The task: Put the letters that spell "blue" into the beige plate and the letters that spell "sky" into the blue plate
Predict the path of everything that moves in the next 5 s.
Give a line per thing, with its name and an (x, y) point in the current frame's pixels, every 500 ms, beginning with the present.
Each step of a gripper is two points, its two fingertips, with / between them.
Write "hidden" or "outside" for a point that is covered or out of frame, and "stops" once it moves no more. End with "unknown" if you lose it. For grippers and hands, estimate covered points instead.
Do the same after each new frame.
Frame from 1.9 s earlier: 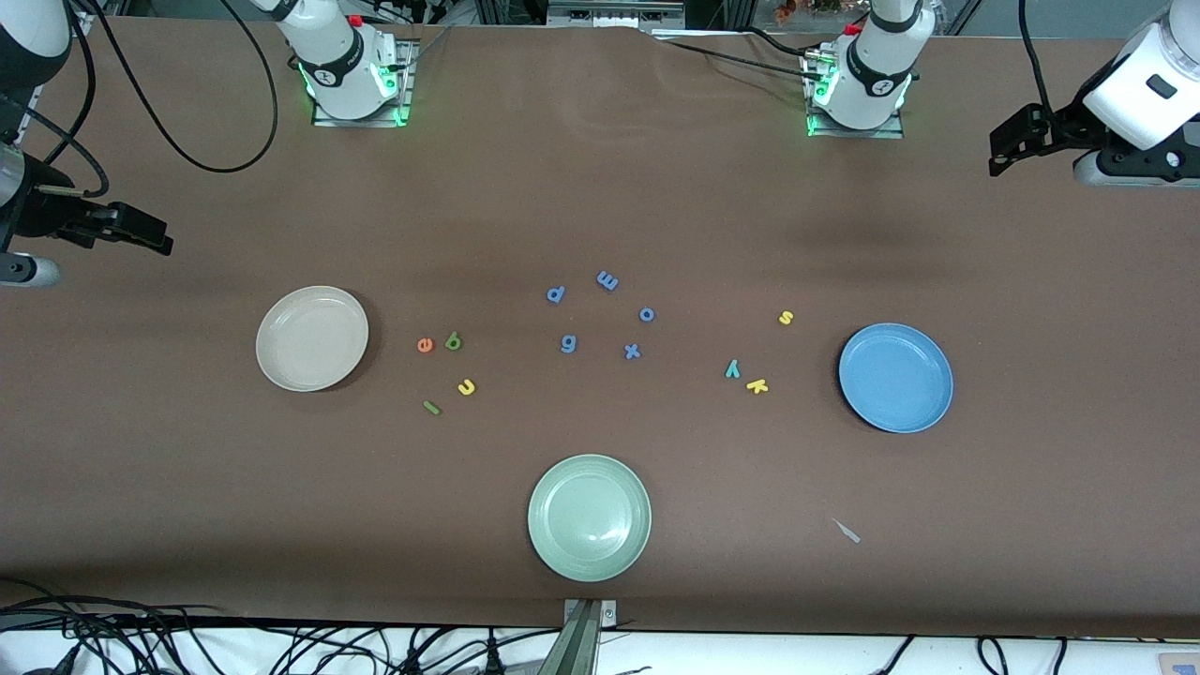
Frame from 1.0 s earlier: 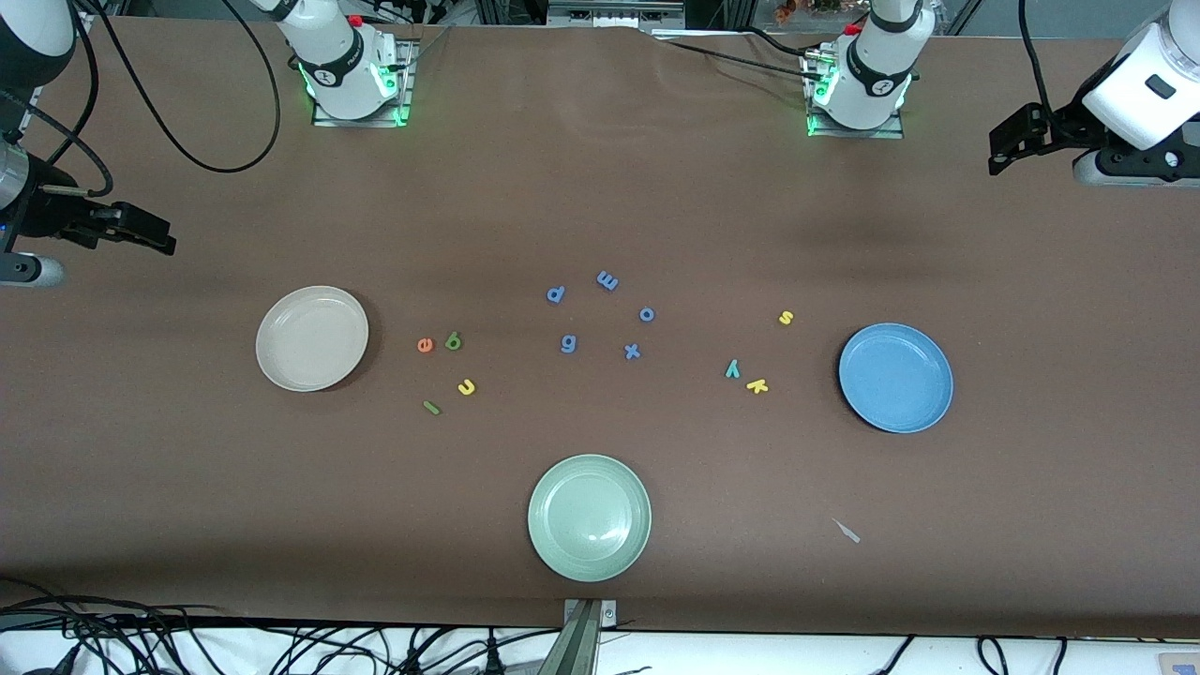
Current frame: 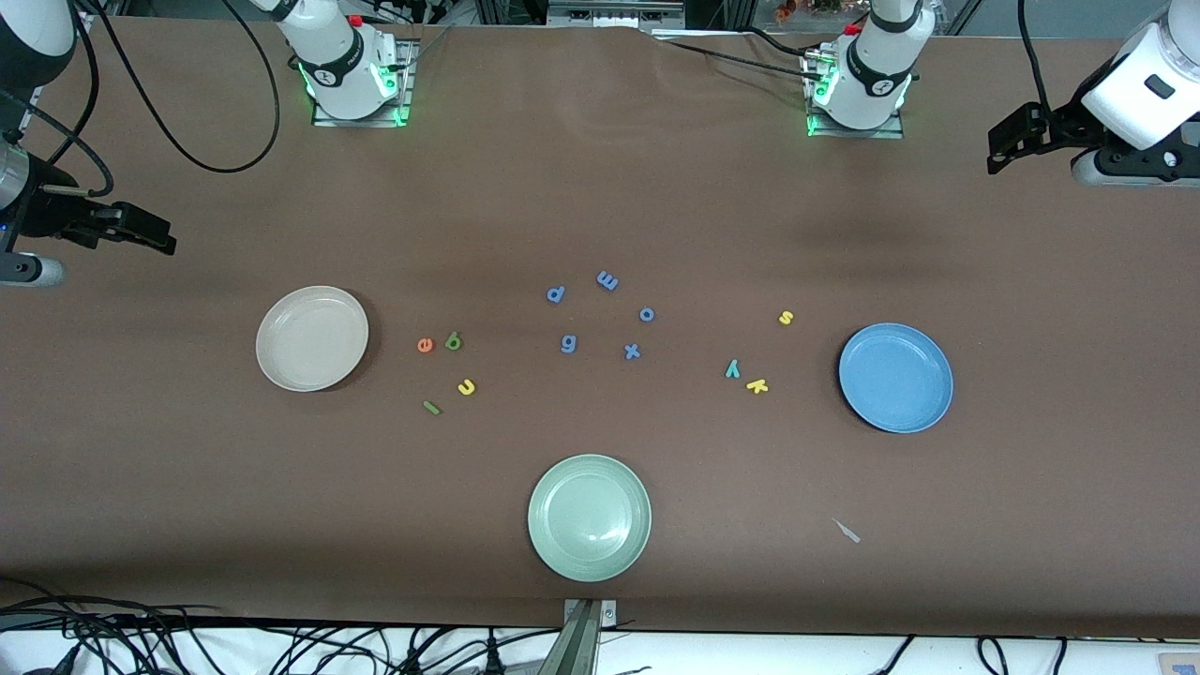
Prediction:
robot's right gripper: (101, 243)/(171, 248) (101, 243)/(171, 248) (101, 243)/(171, 248) (101, 243)/(171, 248) (101, 243)/(171, 248) (101, 243)/(171, 248) (101, 243)/(171, 248) (102, 243)/(171, 248) (109, 246)/(178, 251) (252, 312)/(314, 306) (369, 371)/(420, 351)

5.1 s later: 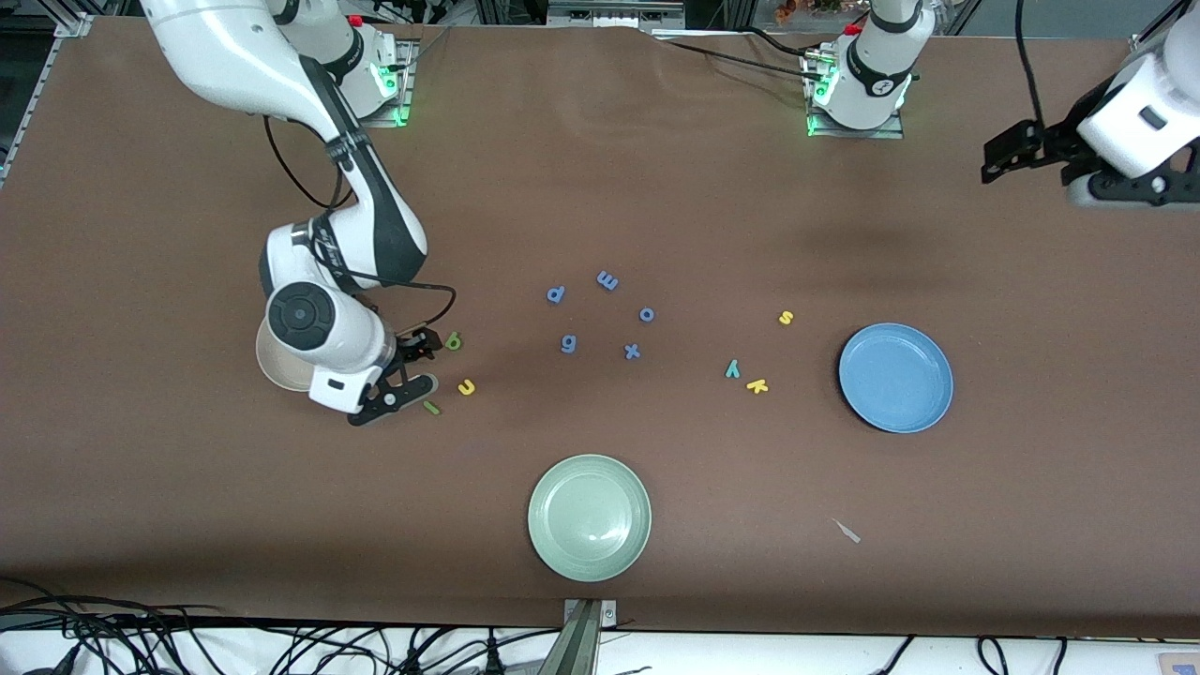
green letter l: (431, 407) (431, 407) (431, 407) (431, 407) hidden hidden hidden hidden hidden hidden (315, 349)
yellow letter s: (786, 317) (786, 317) (786, 317) (786, 317) hidden hidden hidden hidden hidden (876, 356) hidden
robot's left gripper: (984, 176)/(1057, 179) (909, 252)/(971, 257) (846, 290)/(900, 297) (799, 322)/(848, 331) (778, 324)/(825, 334) (770, 310)/(815, 320) (770, 312)/(805, 321) (782, 317)/(792, 320) (811, 332)/(822, 335) (877, 346)/(888, 351) (853, 350)/(893, 368)
robot's right gripper: (379, 379)/(428, 356) (394, 411)/(436, 379) (405, 424)/(441, 390) (426, 415)/(437, 404) (417, 411)/(421, 407) (334, 388)/(339, 384) (307, 349)/(313, 345) (332, 350)/(375, 337) (382, 348)/(431, 342) (395, 351)/(442, 345) (405, 351)/(437, 347)

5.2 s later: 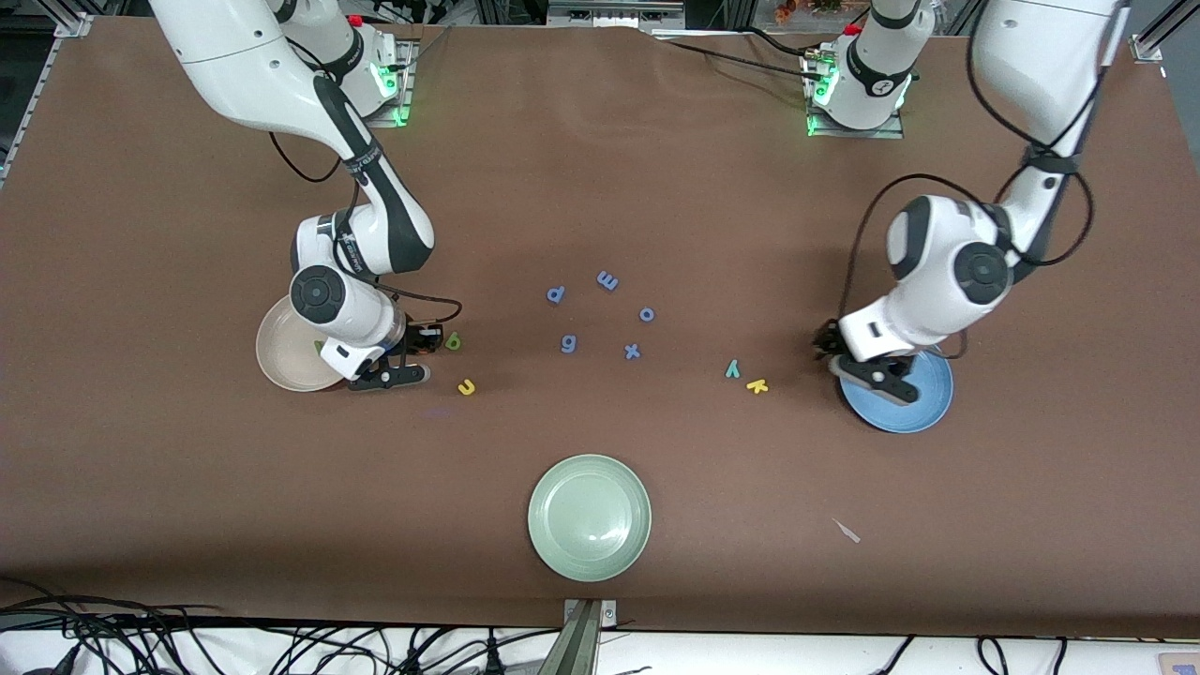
orange letter e: (426, 345) hidden hidden hidden hidden hidden (332, 349) stops
yellow letter k: (757, 386) (757, 386) hidden hidden hidden hidden hidden hidden hidden hidden (881, 371)
robot's left gripper: (813, 355)/(853, 374) (736, 364)/(771, 381) (730, 366)/(760, 381) (734, 371)/(763, 386) (747, 383)/(777, 400) (754, 393)/(783, 410) (751, 393)/(780, 410) (751, 395)/(772, 408) (756, 399)/(767, 406) (795, 394)/(807, 401) (882, 371)/(894, 379)
robot's right gripper: (412, 351)/(431, 348) (409, 347)/(423, 344) (318, 347)/(333, 343) (324, 344)/(371, 337) (387, 343)/(436, 340) (425, 346)/(472, 346) (436, 349)/(469, 349) (444, 349)/(463, 349) (439, 341)/(454, 340) (365, 341)/(380, 338) (307, 342)/(336, 335)

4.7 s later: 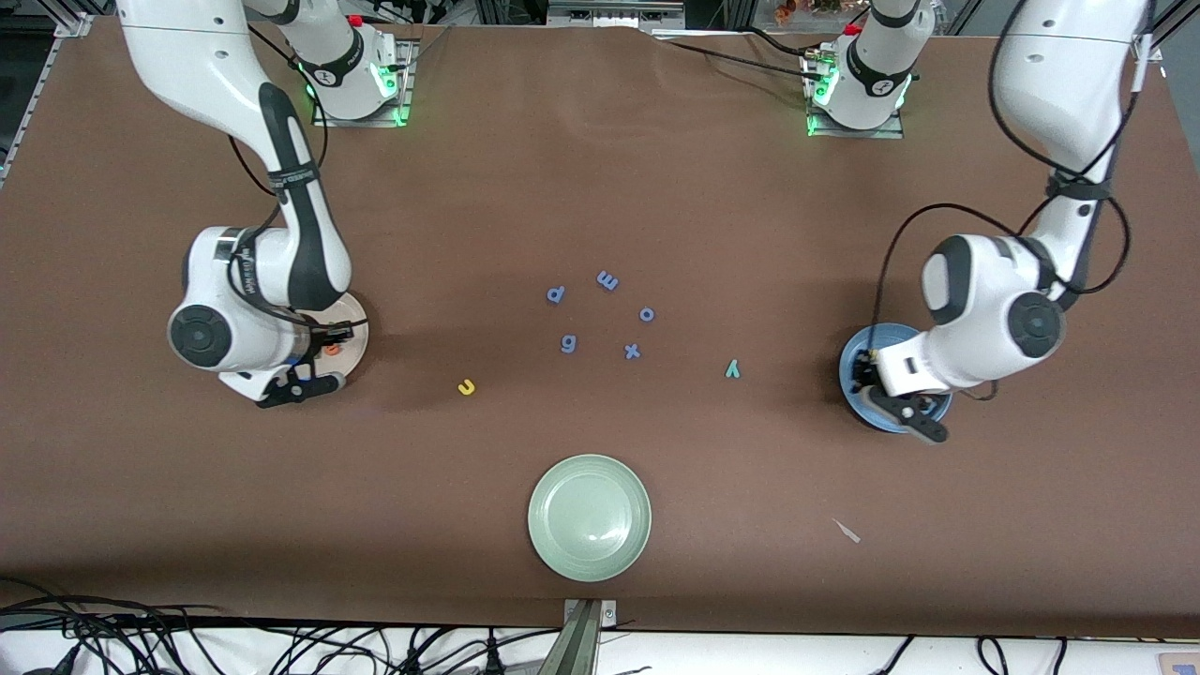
yellow letter u: (467, 388) (467, 388) (467, 388) (467, 388) (467, 388) (467, 388) (462, 391) (357, 390) (316, 348) (343, 334) (343, 334)
teal letter y: (733, 369) (733, 369) hidden hidden hidden hidden hidden (834, 394) (881, 384) stops
robot's left gripper: (851, 388)/(863, 395) (868, 368)/(888, 382) (778, 357)/(813, 375) (730, 354)/(765, 369) (712, 350)/(744, 362) (717, 361)/(730, 366) (725, 372)/(730, 374) (823, 381)/(828, 383) (881, 369)/(893, 375) (868, 339)/(909, 361) (916, 280)/(972, 307)
robot's right gripper: (327, 341)/(342, 337) (308, 348)/(352, 336) (375, 374)/(422, 352) (432, 394)/(476, 368) (450, 394)/(488, 371) (461, 390)/(479, 379) (460, 393)/(471, 385) (361, 377)/(373, 370) (310, 336)/(326, 330) (299, 330)/(350, 319) (283, 313)/(341, 303)

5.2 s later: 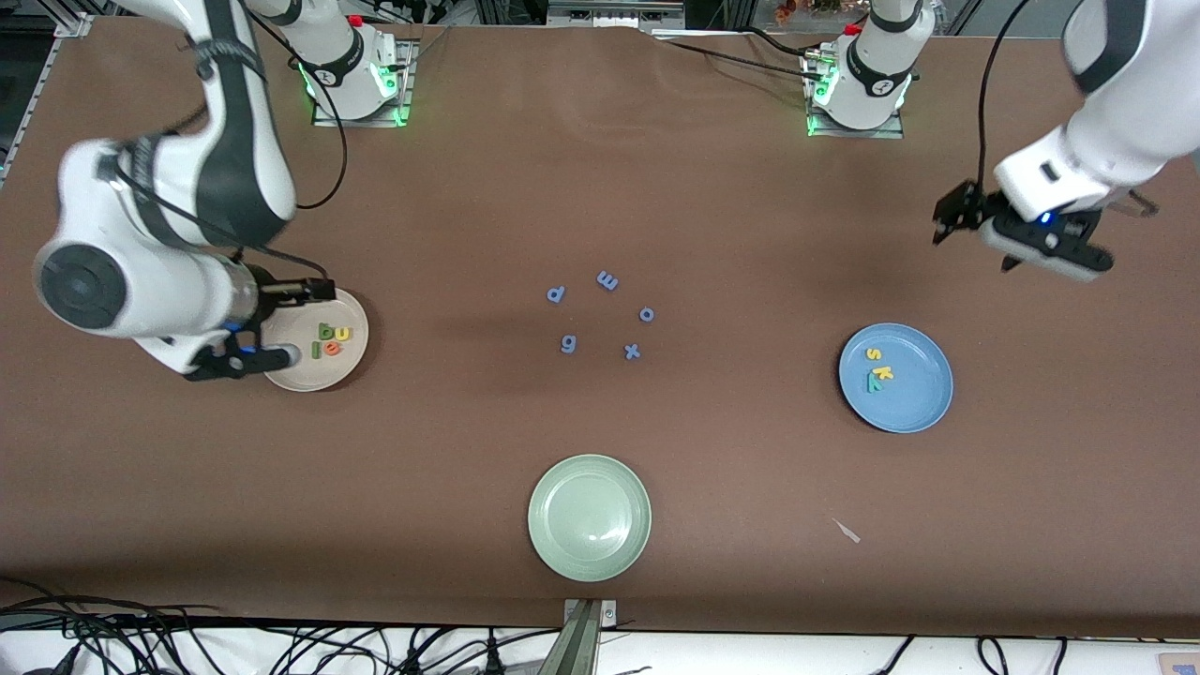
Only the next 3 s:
robot's left gripper: (936, 240)/(999, 265) (1000, 162)/(1079, 176) (997, 186)/(1075, 196) stops
robot's right gripper: (264, 302)/(326, 294) (168, 252)/(237, 247) (83, 228)/(157, 229) (72, 225)/(146, 228) (76, 231)/(150, 234) stops

